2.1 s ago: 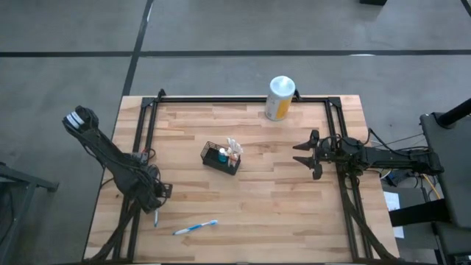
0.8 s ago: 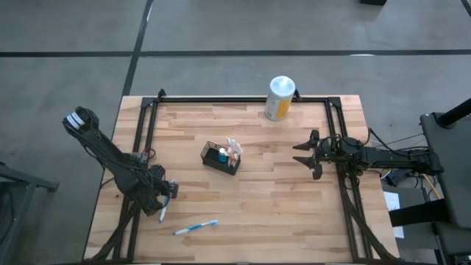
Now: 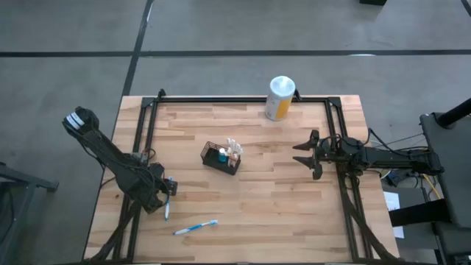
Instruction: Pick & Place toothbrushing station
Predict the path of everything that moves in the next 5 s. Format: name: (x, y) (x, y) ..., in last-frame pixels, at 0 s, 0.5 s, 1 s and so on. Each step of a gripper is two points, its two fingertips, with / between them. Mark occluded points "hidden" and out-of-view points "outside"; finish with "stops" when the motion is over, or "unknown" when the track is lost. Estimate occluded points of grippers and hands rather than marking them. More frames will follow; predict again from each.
robot's left gripper: (169, 184)/(173, 185) (171, 186)/(173, 186) (173, 187)/(173, 187) (176, 184)/(176, 184) (176, 183)/(176, 183) (172, 180)/(177, 181) (176, 175)/(182, 178) stops

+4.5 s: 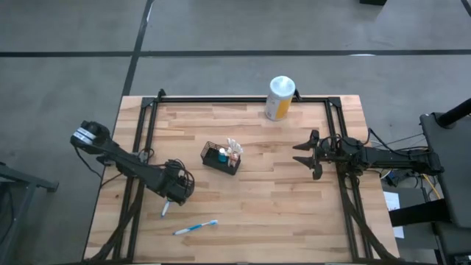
blue and white toothbrush: (170, 197) (170, 197) (171, 197) (173, 197) hidden hidden hidden (191, 152) (196, 151) (202, 148) (204, 145)
robot's left gripper: (176, 177)/(183, 179) (177, 177)/(184, 180) (180, 178)/(183, 180) (181, 178)/(182, 179) (183, 177)/(184, 177) (191, 166)/(192, 166) (195, 148)/(196, 149) (198, 142)/(199, 143) (202, 141)/(203, 142) (206, 134)/(207, 135) (206, 132)/(206, 133)

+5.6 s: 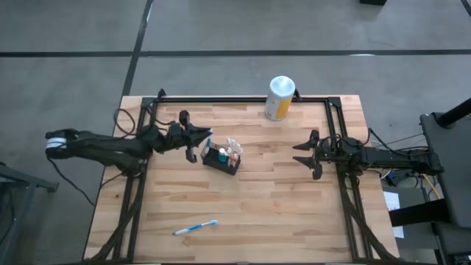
robot's left gripper: (211, 127)/(211, 129) (211, 132)/(211, 133) (205, 134)/(205, 136) (203, 138)/(204, 140) (203, 137)/(204, 142) (205, 131)/(206, 138) (221, 136)/(221, 145) (211, 138)/(213, 147) (200, 155)/(203, 165) (206, 180)/(208, 189) (218, 200)/(219, 209)

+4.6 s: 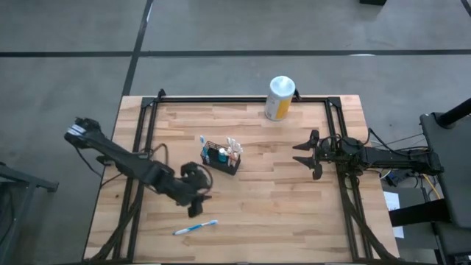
blue and white toothbrush: (195, 227) (195, 227) (195, 227) (195, 228) (194, 229) (194, 230) (194, 228) (199, 217) (208, 190) (209, 171) (208, 154)
robot's left gripper: (209, 186)/(211, 195) (218, 202)/(220, 211) (214, 210)/(216, 218) (217, 218)/(219, 227) (216, 218)/(218, 226) (216, 220)/(216, 222) (216, 219)/(216, 220) (222, 205)/(222, 206) (221, 174)/(221, 176) (218, 158)/(219, 160) (208, 140)/(208, 142)

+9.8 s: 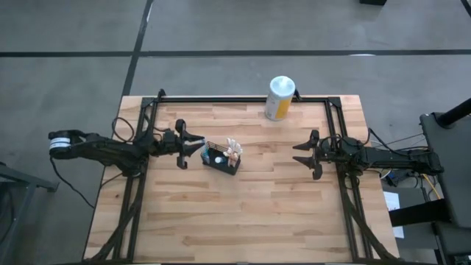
robot's left gripper: (204, 136)/(205, 141) (210, 136)/(210, 142) (217, 133)/(216, 138) (213, 139)/(213, 139) (217, 150)/(217, 150) (219, 156)/(219, 156) stops

